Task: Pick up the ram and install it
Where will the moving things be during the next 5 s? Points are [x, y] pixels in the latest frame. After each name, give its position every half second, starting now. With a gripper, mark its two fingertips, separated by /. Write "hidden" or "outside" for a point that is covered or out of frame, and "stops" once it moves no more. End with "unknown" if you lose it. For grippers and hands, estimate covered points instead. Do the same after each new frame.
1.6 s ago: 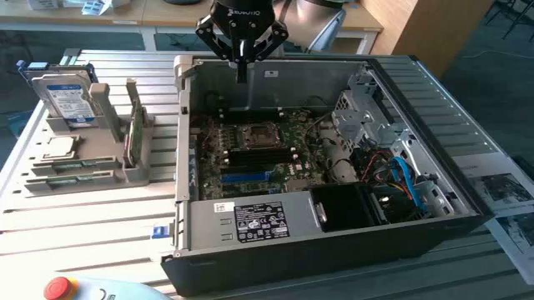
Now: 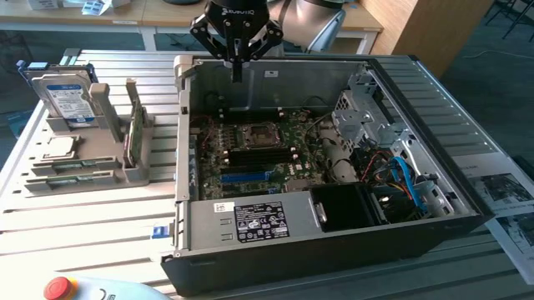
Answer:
gripper: [234, 80]/[234, 80] [232, 79]/[231, 79] [228, 79]/[228, 79] [225, 78]/[225, 78] [220, 77]/[220, 77] [214, 77]/[214, 77] [209, 76]/[209, 76] [204, 75]/[203, 75] [198, 74]/[198, 74] [192, 73]/[192, 73] [186, 72]/[186, 72]

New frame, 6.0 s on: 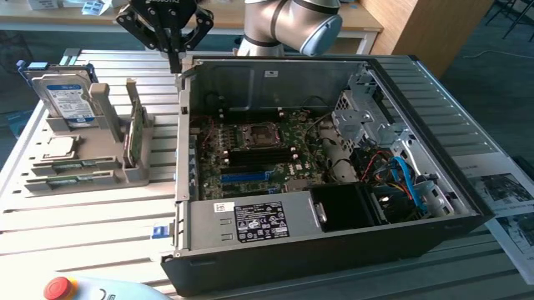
gripper: [174, 71]/[174, 71] [168, 70]/[168, 70] [162, 69]/[162, 69] [156, 68]/[156, 68] [150, 67]/[149, 67] [143, 67]/[143, 67] [136, 66]/[136, 66] [128, 65]/[128, 65] [120, 65]/[120, 65] [113, 64]/[113, 64] [104, 64]/[104, 64]

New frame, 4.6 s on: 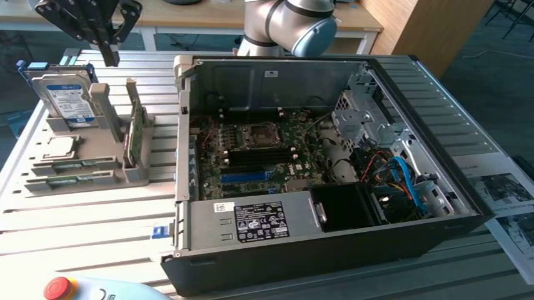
gripper: [111, 64]/[111, 64] [103, 63]/[103, 63] [94, 63]/[94, 63] [86, 62]/[86, 62] [78, 62]/[78, 62] [70, 61]/[70, 61] [62, 61]/[62, 61] [54, 60]/[54, 60] stops

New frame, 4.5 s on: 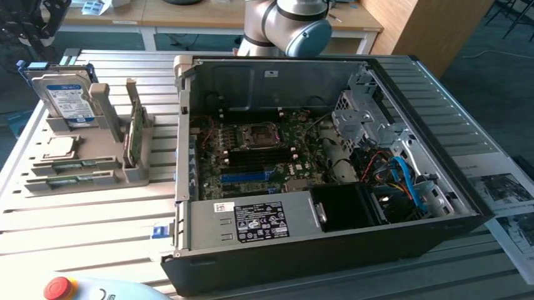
gripper: [51, 60]/[51, 60] [50, 60]/[50, 60] [49, 62]/[49, 62] [48, 65]/[47, 65] [46, 67]/[46, 67] stops

